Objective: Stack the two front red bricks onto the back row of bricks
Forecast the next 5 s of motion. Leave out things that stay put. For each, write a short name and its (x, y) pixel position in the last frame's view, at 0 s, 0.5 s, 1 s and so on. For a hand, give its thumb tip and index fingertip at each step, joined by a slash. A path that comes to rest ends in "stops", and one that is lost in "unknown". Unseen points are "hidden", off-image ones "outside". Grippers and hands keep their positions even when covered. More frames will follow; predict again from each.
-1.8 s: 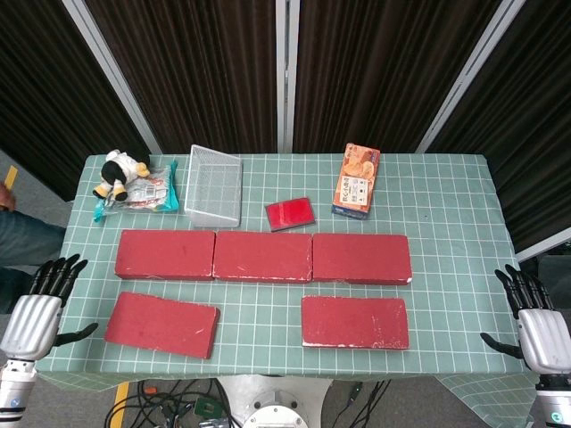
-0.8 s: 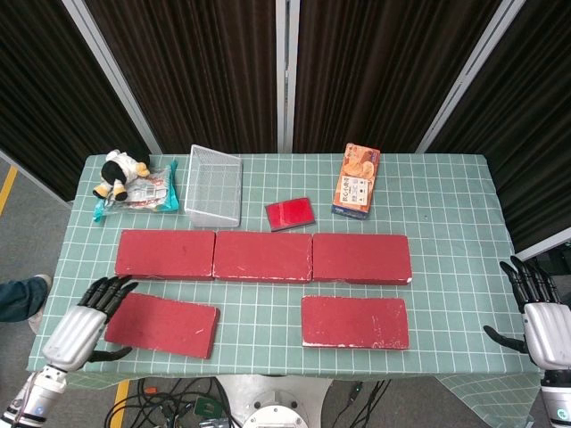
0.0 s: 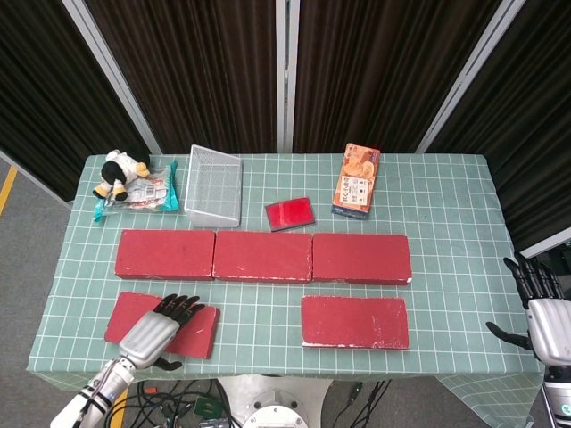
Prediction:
red brick: (162, 325) (162, 325) (161, 324) (160, 317) (165, 289) (179, 261) (188, 252) (194, 251) (196, 251) stops
left robot hand: (182, 364)/(204, 306) (180, 359)/(200, 301) (178, 355)/(198, 297) (176, 348)/(197, 292) (183, 321)/(203, 263) (199, 287)/(212, 232) (208, 275)/(219, 223) (213, 274)/(225, 222) (216, 274)/(228, 222) stops
right robot hand: (487, 323)/(504, 259) (488, 324)/(505, 260) (488, 324)/(506, 260) (490, 323)/(509, 260) (495, 322)/(516, 257) stops

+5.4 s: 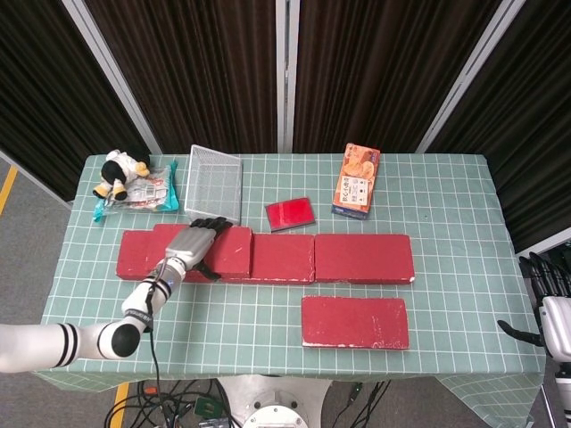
red brick: (354, 323) (354, 323) (354, 323) (354, 323) (354, 323) (354, 323) (354, 323) (354, 323) (354, 322) (349, 299) (333, 263)
left robot hand: (220, 276)/(232, 224) (219, 276)/(232, 222) (219, 277)/(231, 221) (166, 283)/(172, 220) (104, 313)/(98, 246) (90, 335)/(82, 269) stops
right robot hand: (498, 321)/(519, 258) (498, 321)/(520, 258) (500, 320)/(521, 257) (472, 333)/(480, 266) (425, 353)/(407, 289) (392, 358)/(366, 298) (375, 353)/(351, 295) (369, 350)/(347, 293) (368, 349)/(348, 291) (367, 328)/(346, 268) (353, 290)/(330, 232)

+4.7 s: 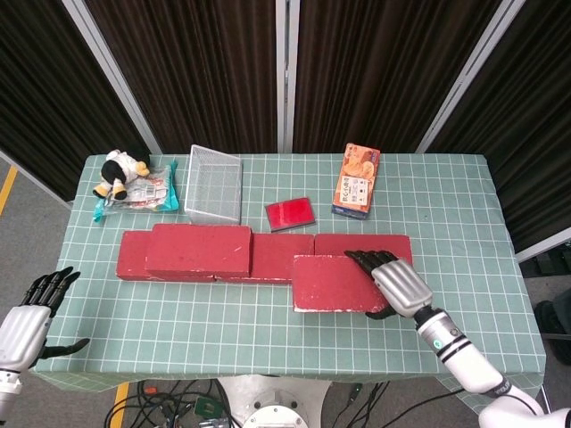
red brick: (346, 284) (324, 249) (310, 248) (307, 253) (303, 254) stops
right robot hand: (366, 314)/(344, 252) (344, 275)/(320, 218) (327, 273)/(304, 219) (323, 278)/(299, 226) (319, 280)/(296, 226) stops

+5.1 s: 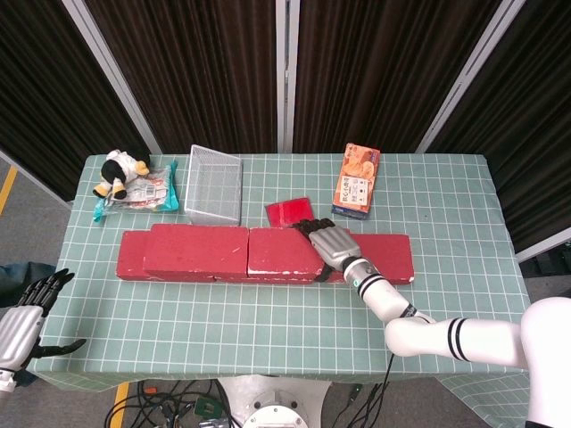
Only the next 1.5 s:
right robot hand: (314, 280)/(292, 226) (319, 280)/(296, 225) (362, 287)/(343, 226) (455, 314)/(454, 248)

